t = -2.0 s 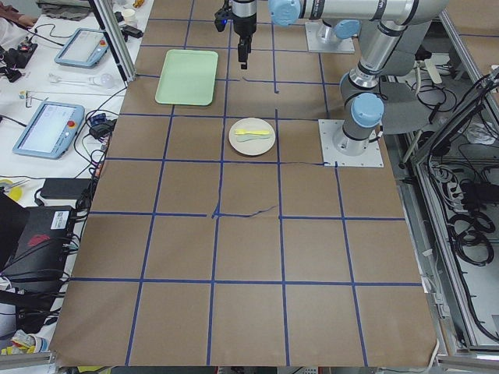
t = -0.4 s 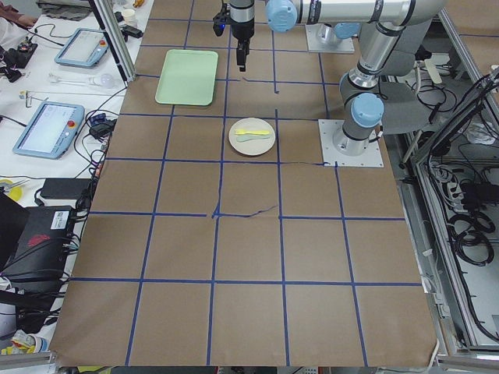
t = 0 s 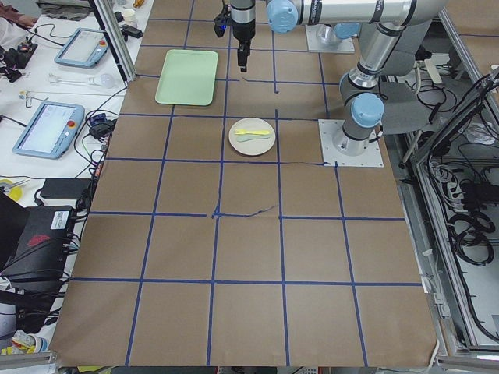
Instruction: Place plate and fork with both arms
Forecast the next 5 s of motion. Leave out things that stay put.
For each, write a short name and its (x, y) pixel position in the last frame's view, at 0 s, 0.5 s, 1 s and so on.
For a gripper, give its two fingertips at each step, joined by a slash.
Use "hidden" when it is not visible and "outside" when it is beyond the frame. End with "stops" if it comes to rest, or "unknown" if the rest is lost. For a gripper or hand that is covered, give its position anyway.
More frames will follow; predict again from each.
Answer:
white round plate: (252, 136) (252, 136) (252, 136) (252, 136) (252, 136) (252, 136) (252, 136) (252, 136) (248, 135) (245, 133) (241, 132)
yellow plastic fork: (252, 132) (252, 132) (252, 132) (252, 132) (252, 132) (252, 132) (252, 132) (252, 132) (248, 131) (245, 130) (241, 129)
pale green plastic spoon: (253, 138) (253, 138) (253, 138) (253, 138) (253, 138) (253, 138) (253, 138) (253, 138) (249, 137) (245, 135) (242, 134)
robot's left gripper: (244, 73)/(247, 57) (244, 73)/(247, 58) (244, 88)/(245, 71) (247, 117)/(246, 98) (251, 143)/(250, 124) (255, 158)/(254, 140) (256, 161)/(254, 145) (256, 162)/(255, 146) (256, 159)/(255, 149) (255, 155)/(255, 153) (244, 151)/(244, 150)

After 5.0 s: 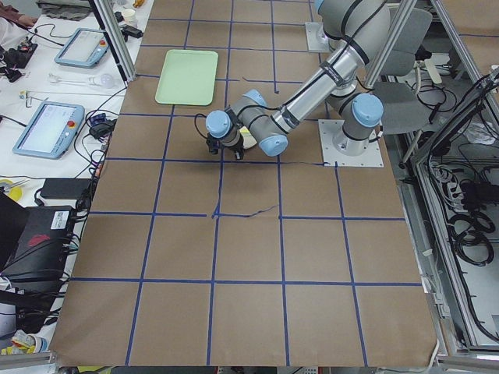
white round plate: (241, 132) (223, 113) hidden hidden hidden hidden hidden (189, 74) stops
yellow plastic fork: (241, 129) (223, 110) hidden hidden hidden hidden hidden (189, 72) stops
pale green plastic spoon: (242, 134) (224, 115) hidden hidden hidden hidden hidden (191, 76) stops
robot's left gripper: (243, 150)/(243, 149) (226, 132)/(225, 131) (201, 108)/(201, 106) (186, 91)/(186, 89) (184, 90)/(184, 89) (187, 89)/(188, 87) (185, 91)/(188, 76) (187, 88)/(191, 70) (202, 77)/(209, 62) (232, 72)/(235, 58) (236, 72)/(237, 58)
robot's right gripper: outside outside outside outside outside outside outside outside outside (224, 5)/outside (208, 33)/(210, 24)

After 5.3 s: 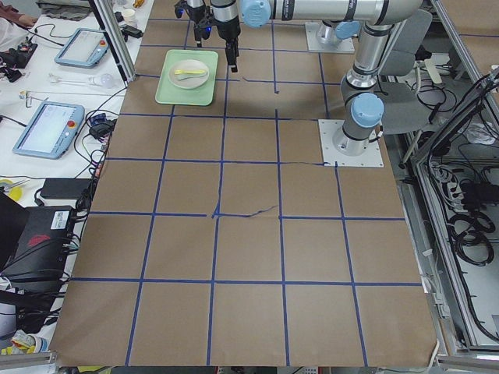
yellow plastic fork: (189, 72) (189, 72) (189, 72) (189, 72) (189, 72) (189, 71) (189, 71) (188, 67) (187, 63) (190, 61) (193, 59)
robot's right gripper: (199, 48)/(201, 39) (197, 64)/(196, 54) (196, 70)/(194, 61) (196, 70)/(195, 64) (196, 72)/(195, 67) (196, 74)/(195, 68) (196, 74)/(195, 69) (196, 72)/(195, 70) (192, 63)/(192, 61) (193, 55)/(194, 53) (200, 60)/(200, 58)

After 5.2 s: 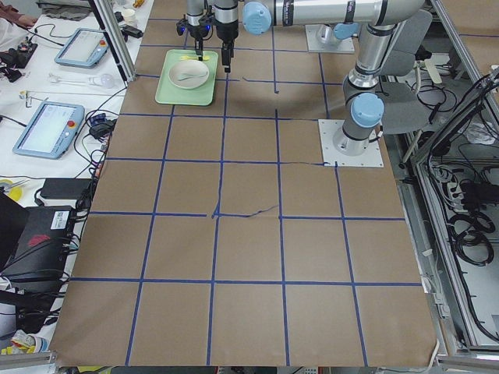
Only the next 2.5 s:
robot's right gripper: (201, 61)/(201, 59) (200, 58)/(201, 52) (204, 38)/(204, 27) (216, 2)/outside outside outside

